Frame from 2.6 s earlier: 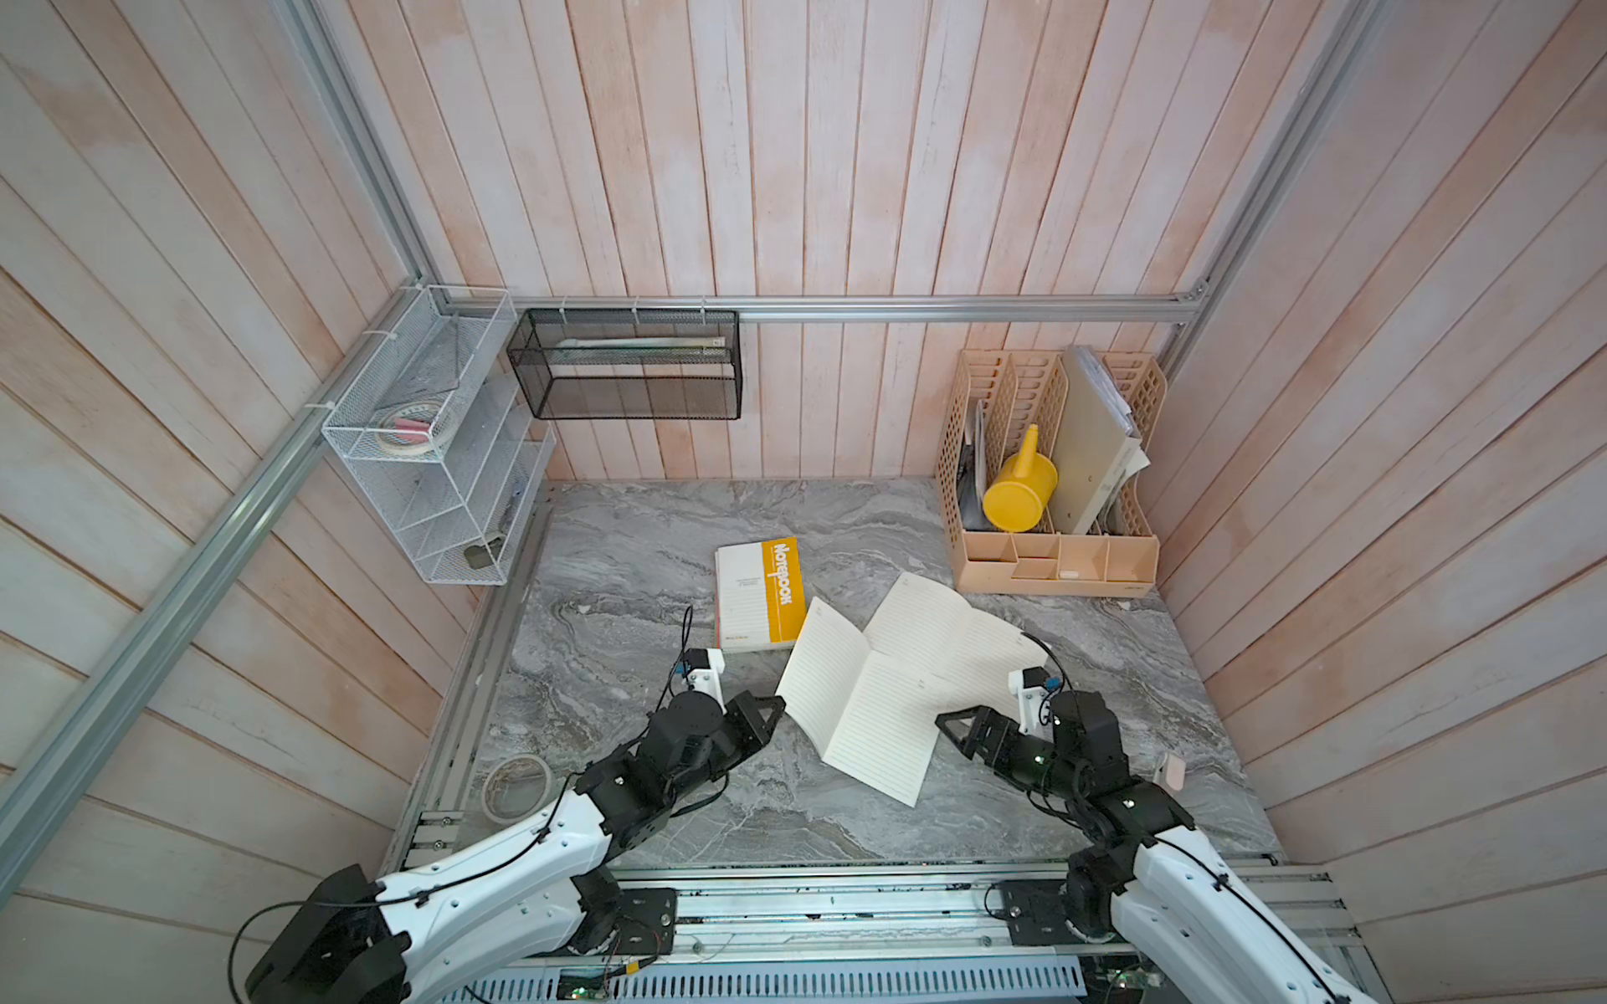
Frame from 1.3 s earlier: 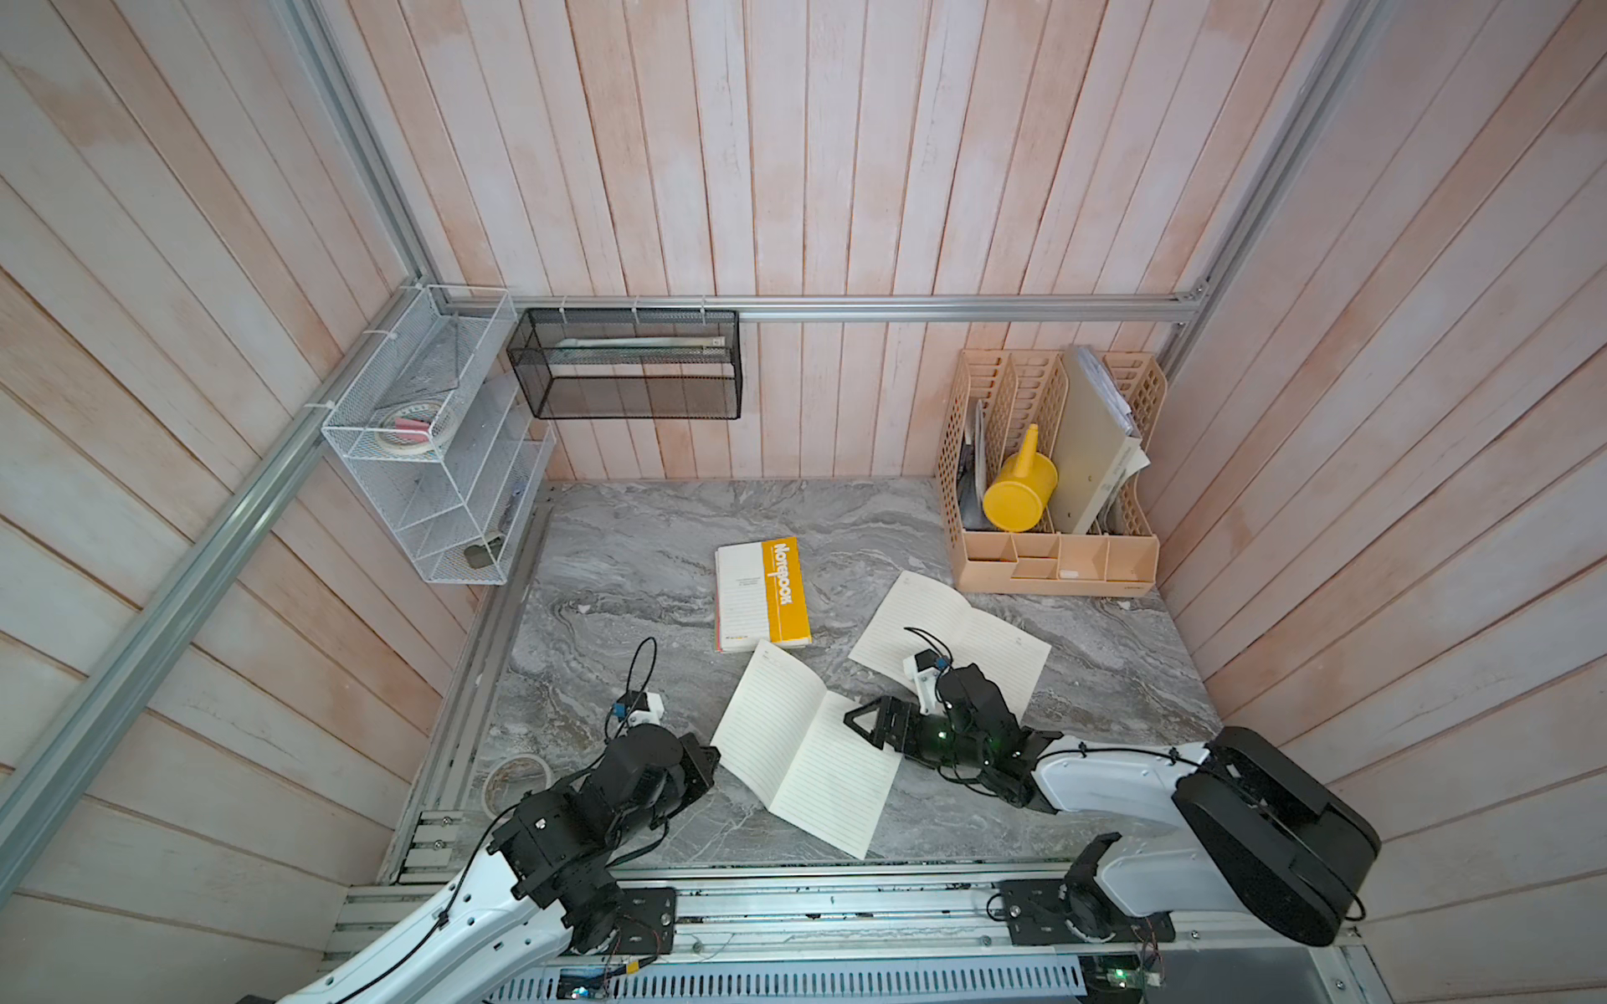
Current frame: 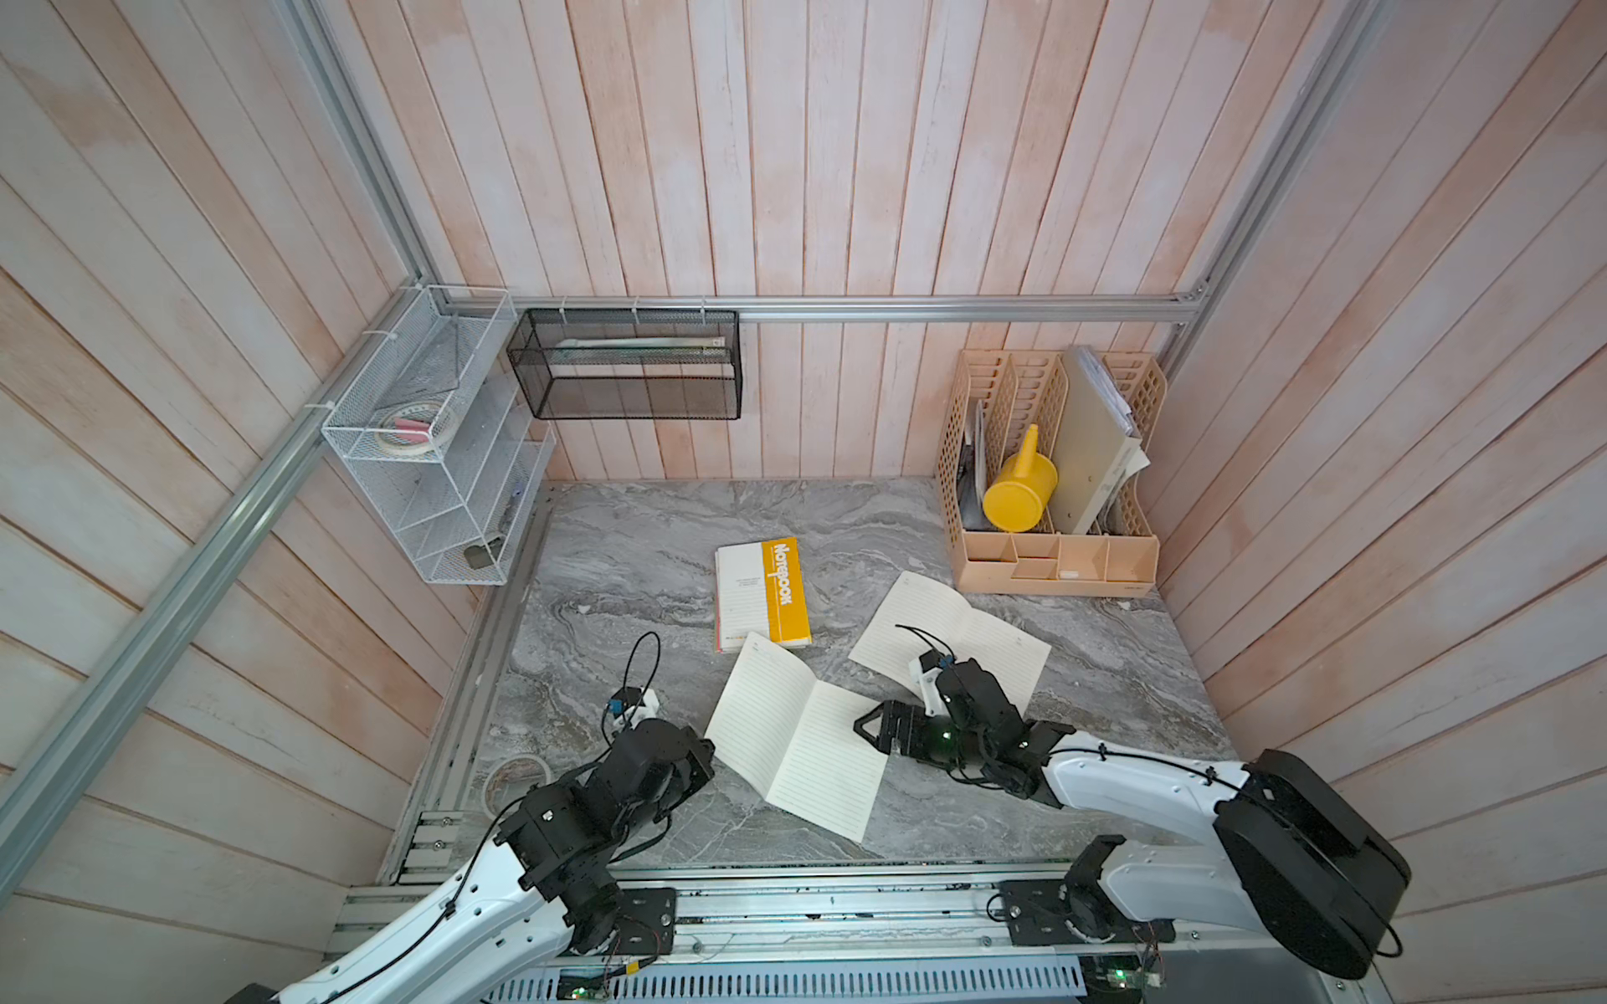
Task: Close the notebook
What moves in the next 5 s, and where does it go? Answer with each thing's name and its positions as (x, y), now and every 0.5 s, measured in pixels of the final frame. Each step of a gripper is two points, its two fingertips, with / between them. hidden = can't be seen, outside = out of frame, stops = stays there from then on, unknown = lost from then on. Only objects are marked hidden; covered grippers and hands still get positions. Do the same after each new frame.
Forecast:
robot's left gripper: (710, 747)/(710, 747) (711, 745)/(711, 745) (707, 744)/(707, 744) (695, 745)/(695, 745) (695, 745)/(695, 745) (706, 735)/(706, 735) (745, 735)/(760, 726) (786, 724)/(804, 715) (820, 717)/(836, 709) (797, 721)/(815, 713) (807, 732)/(824, 724)
robot's right gripper: (855, 724)/(895, 737) (846, 717)/(884, 731) (841, 713)/(880, 726) (842, 707)/(881, 719) (829, 703)/(867, 715) (829, 704)/(866, 715) (829, 705)/(866, 716) (829, 705)/(866, 717) (834, 712)/(872, 723) (841, 714)/(880, 725) (848, 702)/(887, 712)

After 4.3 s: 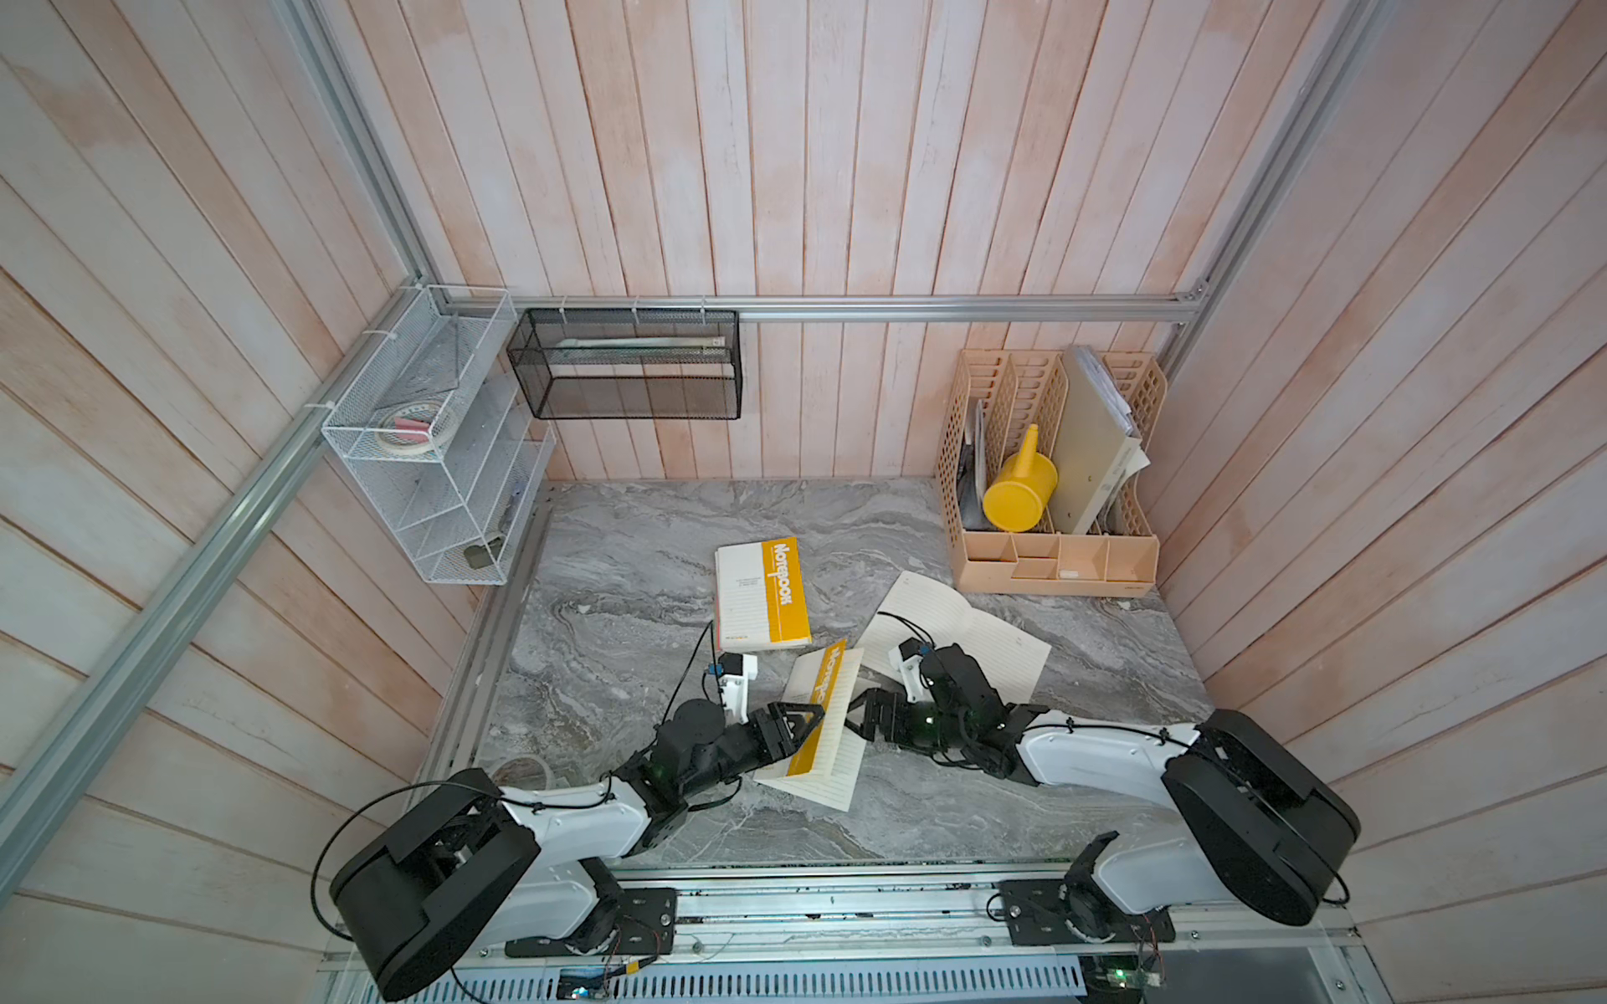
robot's left gripper: (805, 719)/(822, 711) (804, 733)/(822, 724) (806, 735)/(824, 725) (803, 738)/(824, 726) (801, 740)/(822, 729) (793, 737)/(819, 726) (748, 729)/(773, 718) (753, 724)/(773, 713) (772, 714)/(788, 704) (784, 717)/(793, 710) (787, 724)/(789, 722)

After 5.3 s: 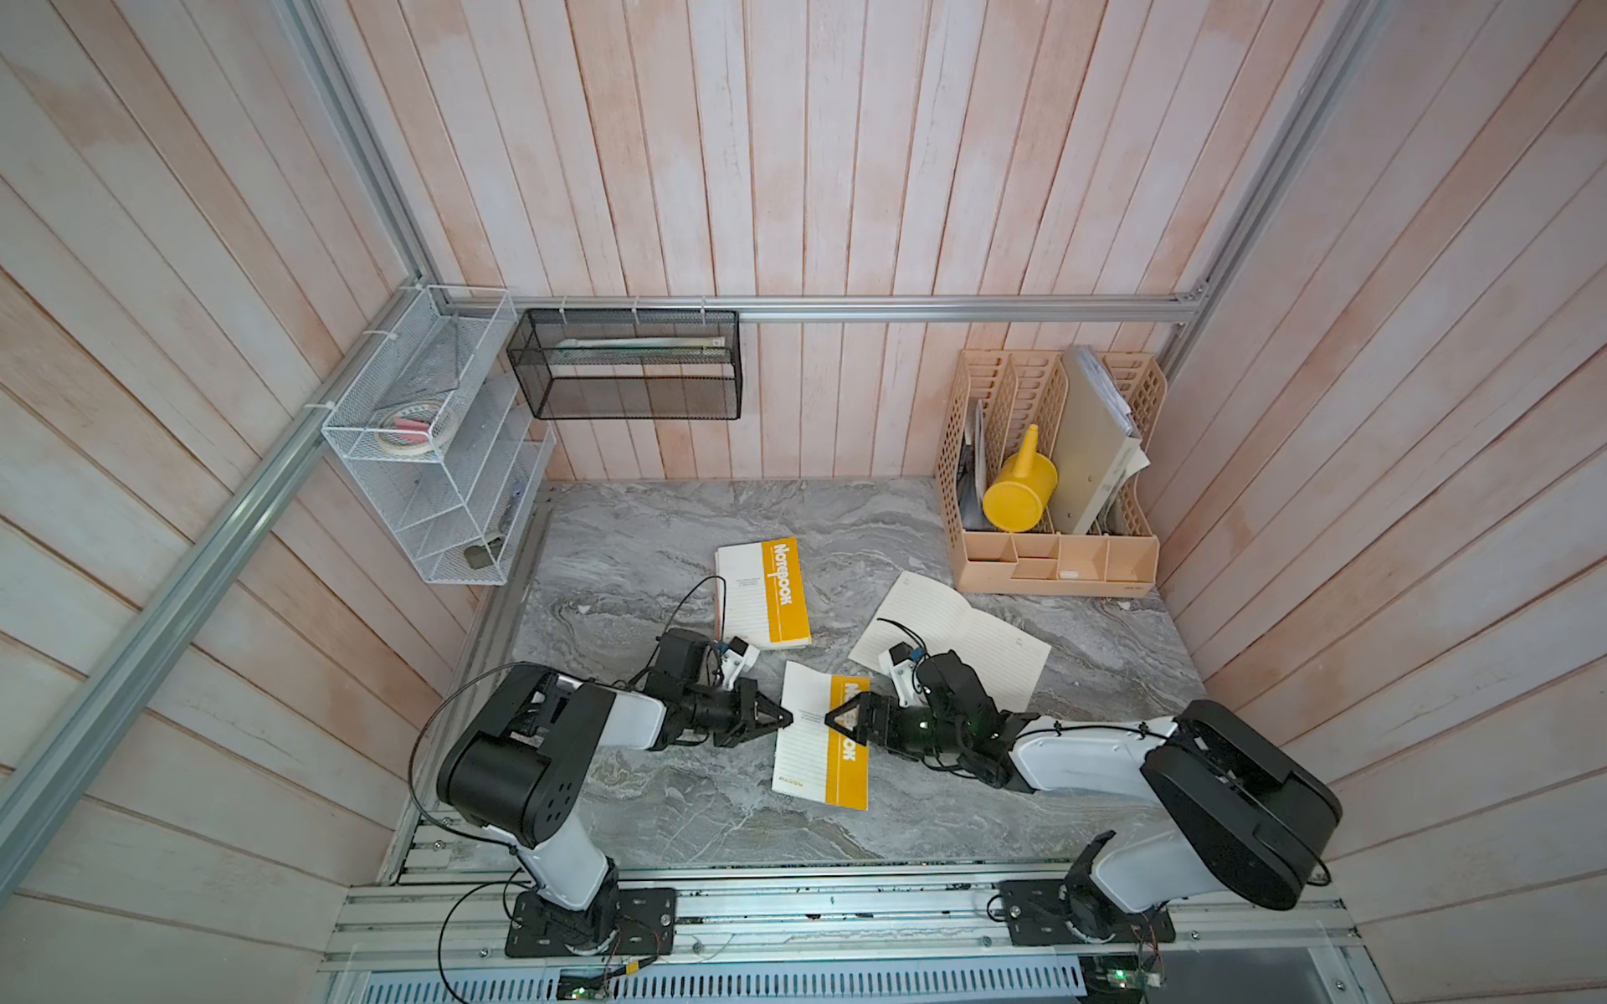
white and yellow notebook: (821, 735) (813, 740) (819, 685) (783, 600) (768, 575) (765, 578) (763, 583) stops
robot's left gripper: (791, 721)/(792, 721) (787, 722)/(788, 722) (788, 670)/(789, 670) (750, 593)/(750, 592) (735, 565)/(736, 564) (733, 562)/(733, 561) (734, 572)/(734, 571) (732, 581)/(733, 580) (730, 588)/(731, 587) stops
robot's right gripper: (827, 719)/(861, 731) (828, 704)/(864, 714) (836, 678)/(873, 685) (842, 645)/(879, 653) (854, 647)/(890, 657) (861, 646)/(896, 658) (867, 649)/(901, 662) stops

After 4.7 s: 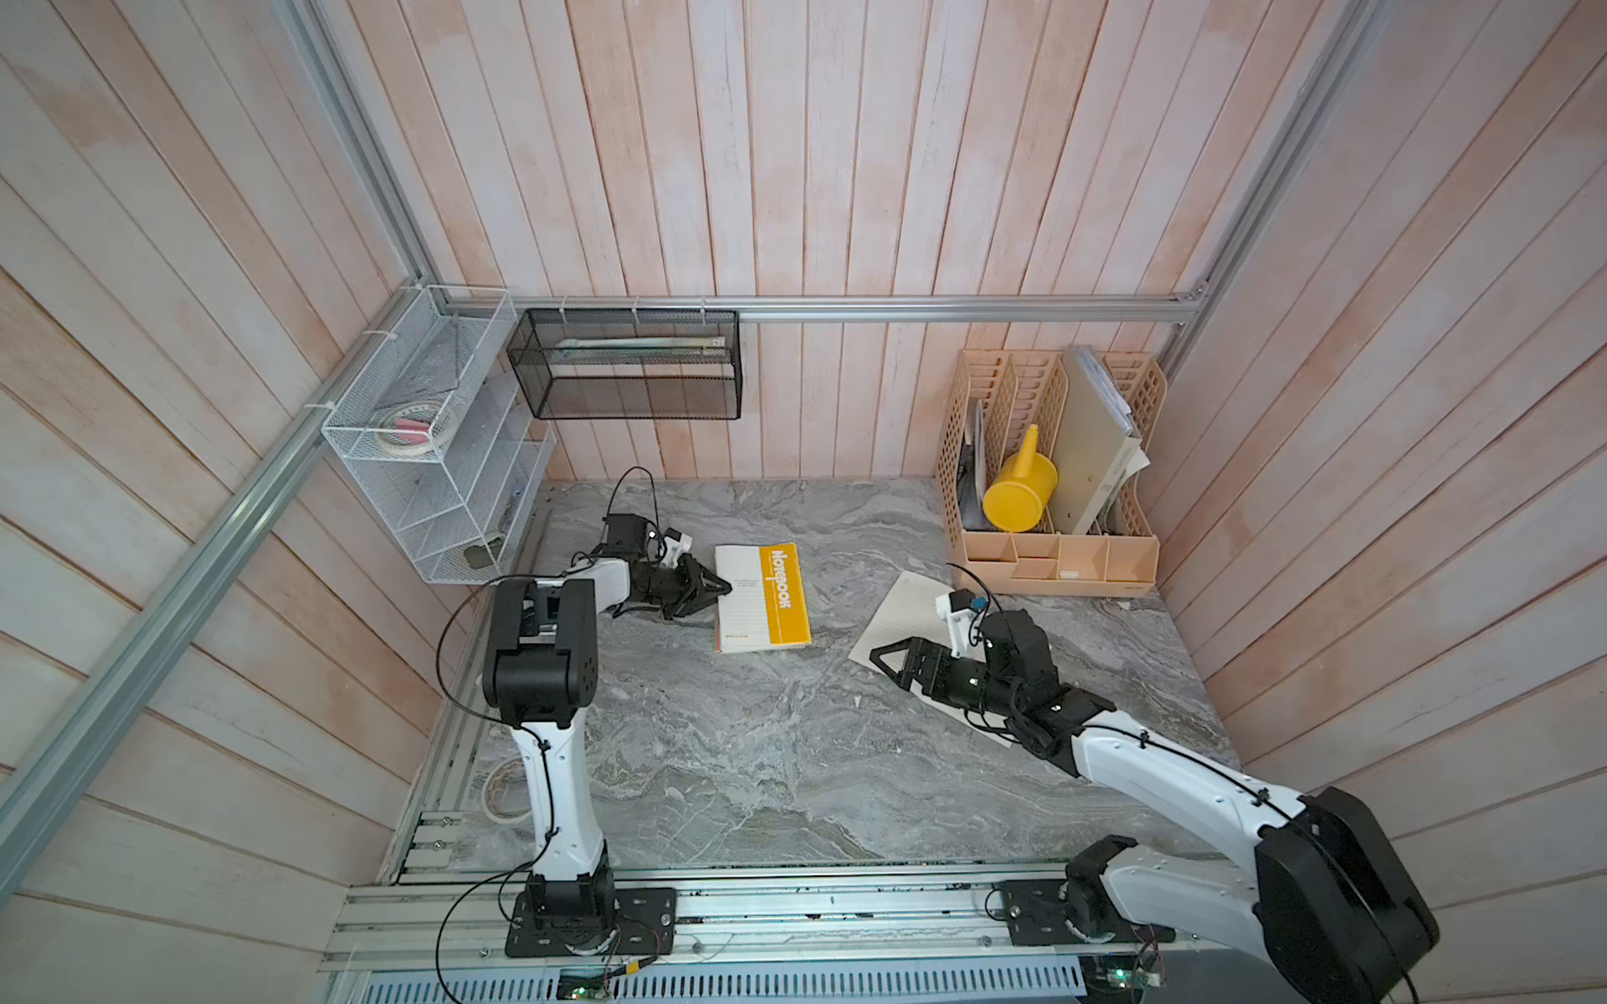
white and yellow notebook: (952, 653) (952, 653) (952, 653) (952, 653) (952, 653) (952, 653) (953, 653) (954, 653) (954, 653) (946, 659) (919, 678)
robot's left gripper: (726, 594)/(731, 588) (721, 592)/(728, 584) (696, 578)/(711, 568) (702, 589)/(719, 576) (778, 638)/(794, 625) (837, 665)/(854, 650) (854, 681)/(872, 664) (875, 682)/(892, 664) (888, 674)/(902, 656) (891, 668)/(891, 668) (860, 676)/(860, 676)
robot's right gripper: (872, 655)/(905, 668) (872, 655)/(904, 668) (871, 655)/(903, 667) (872, 656)/(903, 669) (929, 642)/(959, 661) (966, 662)/(997, 690) (967, 681)/(999, 712) stops

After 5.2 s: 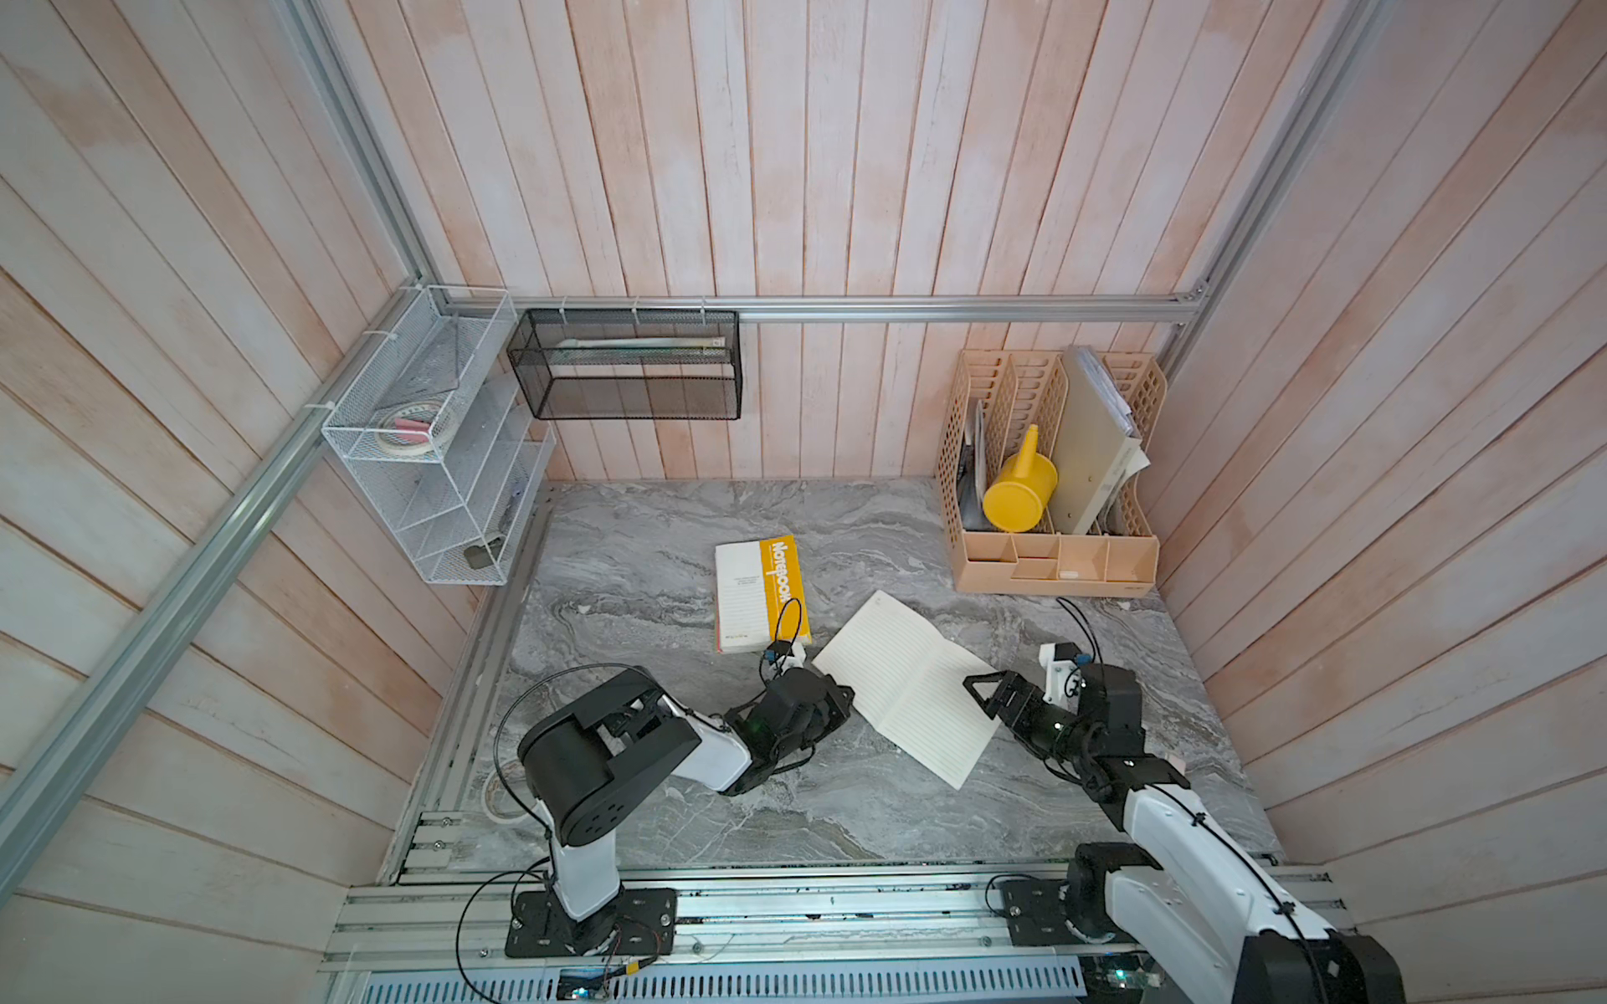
white and yellow notebook: (909, 688) (909, 685) (927, 688) (944, 703) (952, 705) stops
robot's left gripper: (851, 692)/(851, 692) (857, 687)/(859, 685) (878, 695)/(890, 689) (906, 701)/(922, 694) (915, 708)/(934, 701) (924, 709)/(945, 701) (937, 714)/(957, 704) (935, 726)/(958, 715) (935, 727)/(963, 714) (929, 726)/(961, 714) (901, 720)/(944, 712)
robot's right gripper: (967, 680)/(997, 707) (962, 690)/(990, 719) (961, 688)/(989, 717) (961, 688)/(989, 716) (961, 688)/(989, 717) (961, 691)/(989, 720) (967, 667)/(998, 693) (973, 650)/(1003, 674) (964, 671)/(990, 699) (960, 685)/(987, 715) (959, 690)/(987, 720)

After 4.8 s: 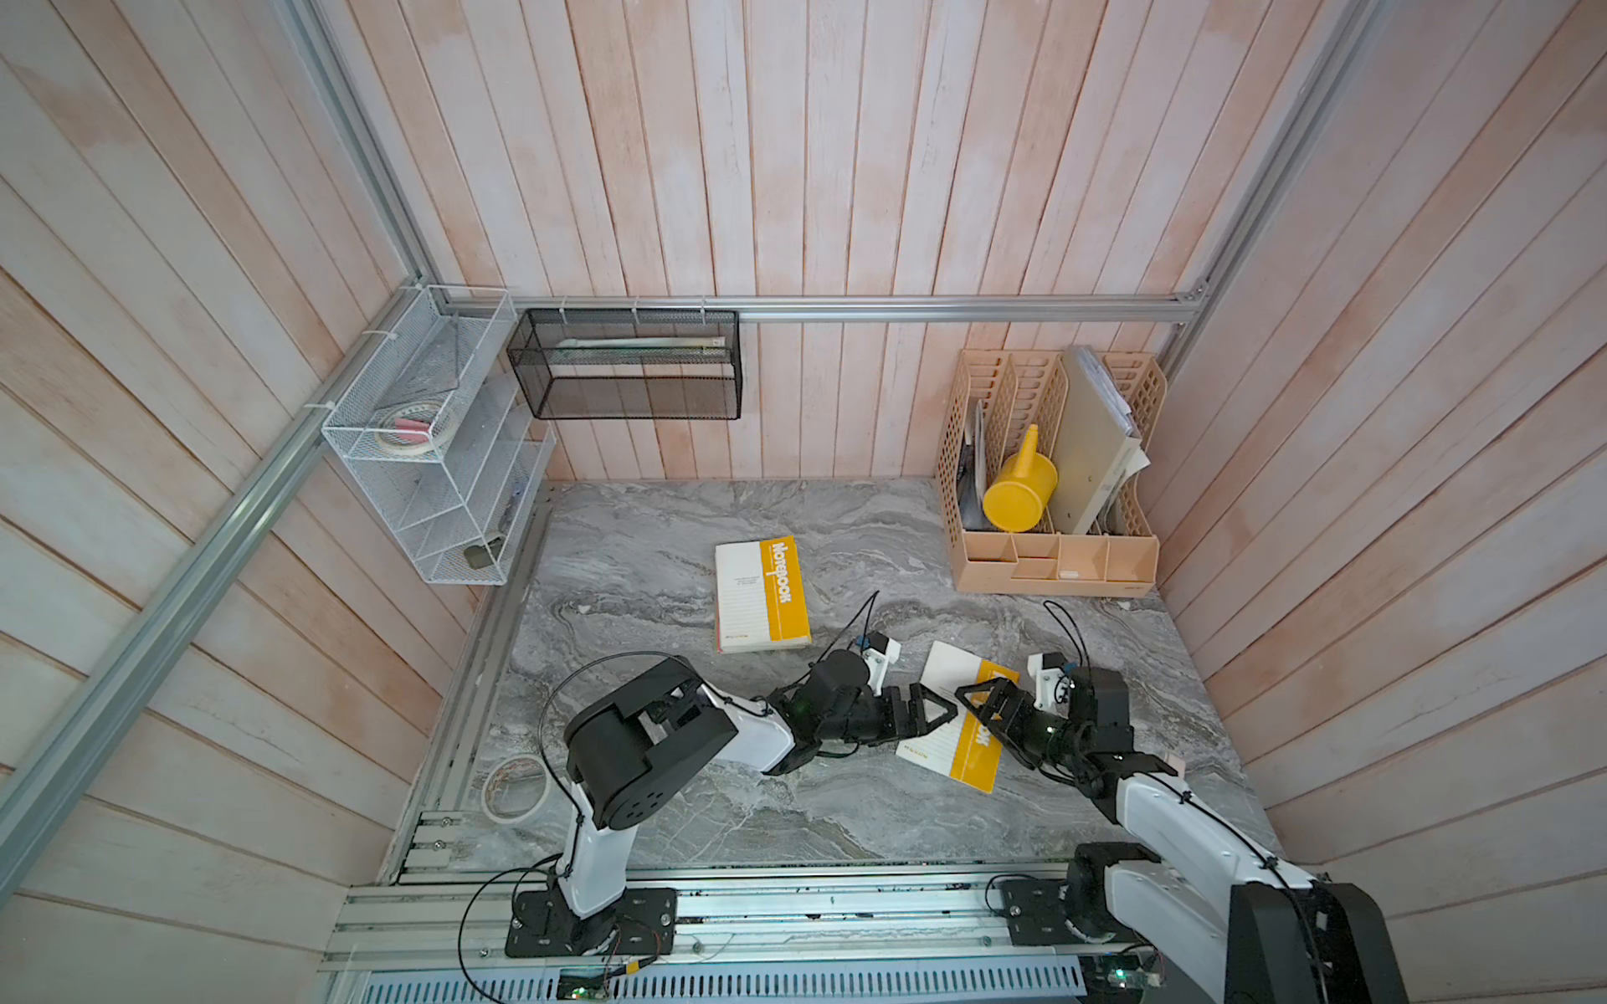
white and yellow notebook: (959, 715) (959, 715) (959, 715) (960, 715) (963, 715) (961, 712) (954, 703) (891, 615) (801, 562) (776, 572) (766, 572)
robot's left gripper: (917, 722)/(956, 712) (887, 713)/(925, 706) (904, 704)/(927, 694) (915, 707)/(932, 699) (925, 710)/(931, 707) (930, 708)/(931, 708) (924, 694)/(925, 694) (861, 617)/(862, 616) (773, 570)/(773, 569) (743, 575)/(744, 575) (737, 575)/(738, 574)
robot's right gripper: (959, 690)/(987, 720) (959, 690)/(987, 720) (959, 691)/(988, 720) (959, 691)/(988, 720) (958, 691)/(988, 720) (958, 689)/(987, 717) (956, 677)/(985, 700) (938, 665)/(969, 683) (917, 661)/(948, 678) (895, 652)/(925, 665) (892, 651)/(921, 663)

